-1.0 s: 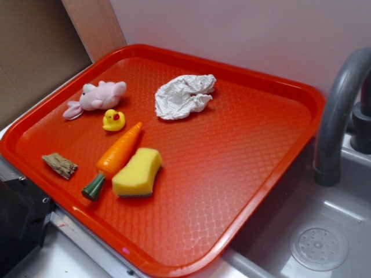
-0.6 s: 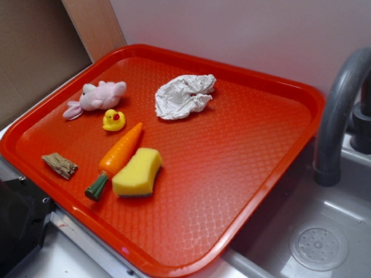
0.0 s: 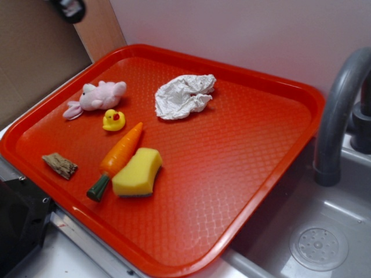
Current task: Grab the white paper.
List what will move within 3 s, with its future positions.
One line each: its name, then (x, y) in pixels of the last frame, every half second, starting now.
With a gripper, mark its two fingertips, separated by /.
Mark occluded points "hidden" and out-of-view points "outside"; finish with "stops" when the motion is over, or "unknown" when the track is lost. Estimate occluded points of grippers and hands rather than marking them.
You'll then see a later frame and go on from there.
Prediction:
crumpled white paper: (183, 96) (182, 95) (180, 94) (178, 93) (175, 91) (153, 72) (106, 35)
robot's right gripper: outside/(88, 9) (158, 24)/(176, 54) (188, 73)/(198, 102) (177, 83)/(186, 104) (181, 90)/(186, 99) (157, 63)/(164, 68) outside/(80, 0)

